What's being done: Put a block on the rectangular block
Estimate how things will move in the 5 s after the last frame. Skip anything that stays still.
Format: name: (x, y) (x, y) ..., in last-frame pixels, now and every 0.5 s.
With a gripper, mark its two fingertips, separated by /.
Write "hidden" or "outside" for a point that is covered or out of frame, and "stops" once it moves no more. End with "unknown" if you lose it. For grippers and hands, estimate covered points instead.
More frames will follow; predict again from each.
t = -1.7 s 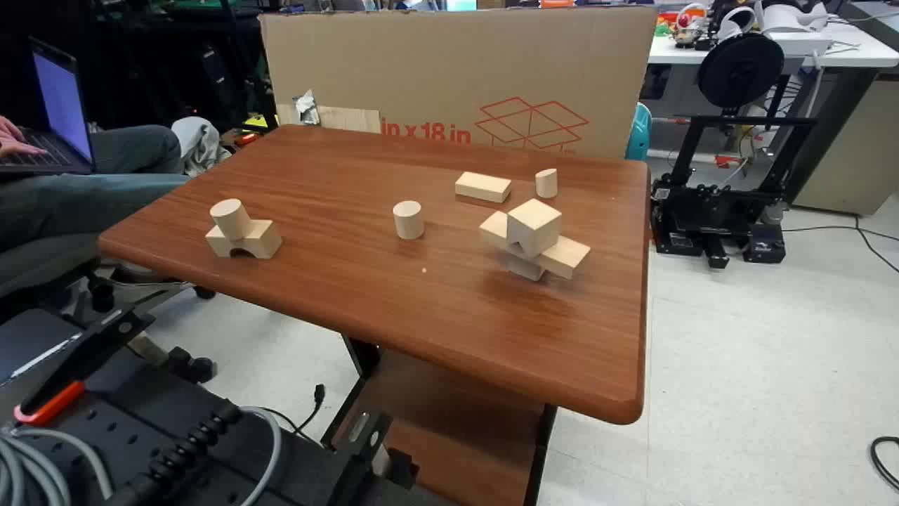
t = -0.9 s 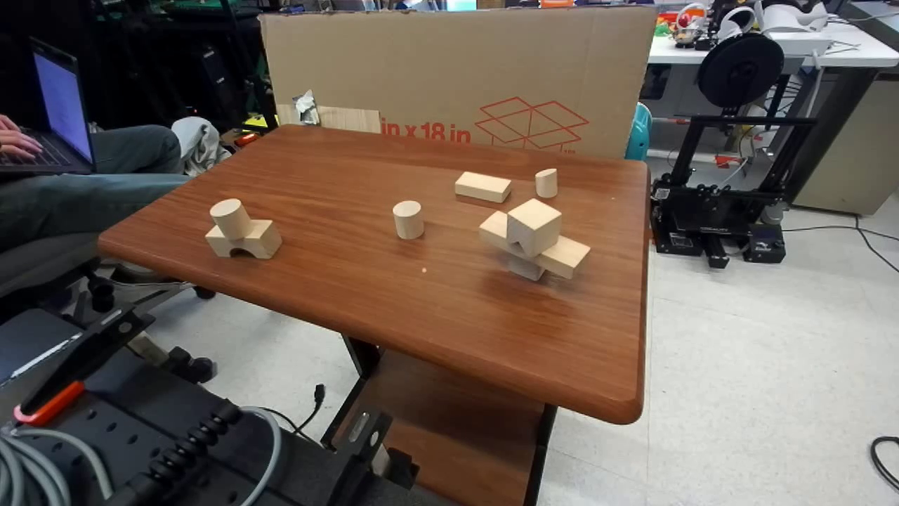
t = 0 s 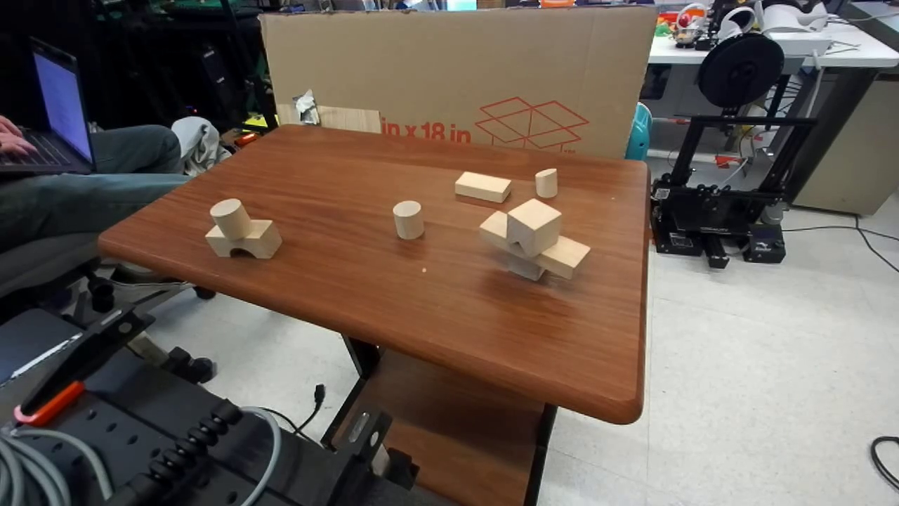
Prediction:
wooden cylinder block: (409, 219) (409, 219) (409, 219) (409, 219) (409, 219) (409, 219) (409, 219) (409, 219) (401, 191) (331, 101) (266, 80)
gripper: outside outside (278, 31)/(213, 0) (381, 91)/(318, 46) (408, 140)/(351, 96) (423, 195)/(368, 156) (423, 213)/(369, 185) (427, 223)/(390, 204) (421, 205)/(404, 197) (356, 97)/(342, 89) (264, 64)/(255, 54)

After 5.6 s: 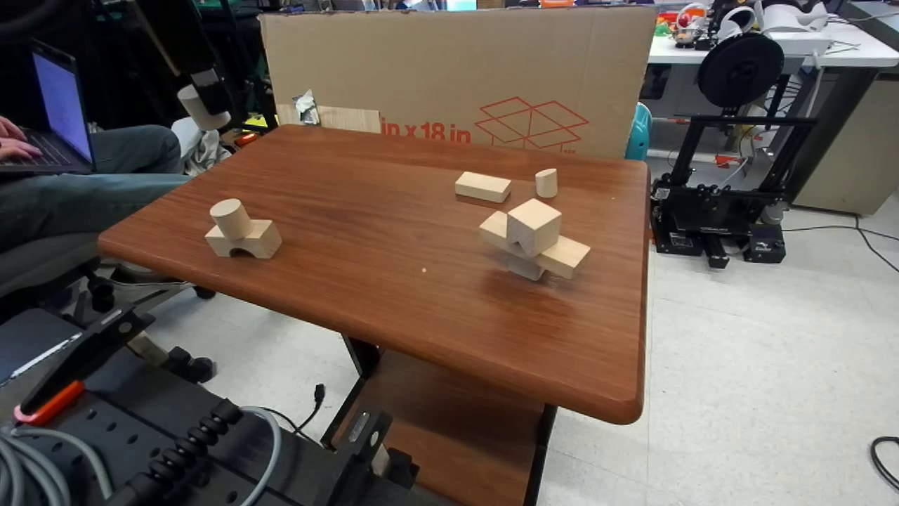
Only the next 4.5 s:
wooden cylinder block: (204, 107) (194, 140) (197, 154) (201, 174) (210, 190) (218, 194) stops
gripper: (223, 110)/(217, 98) (213, 143)/(209, 131) (215, 156)/(212, 143) (216, 177)/(215, 163) (224, 196)/(223, 182) (235, 194)/(234, 180) (237, 195)/(235, 182) (236, 195)/(234, 182) (232, 201)/(228, 177) (215, 154)/(207, 119)

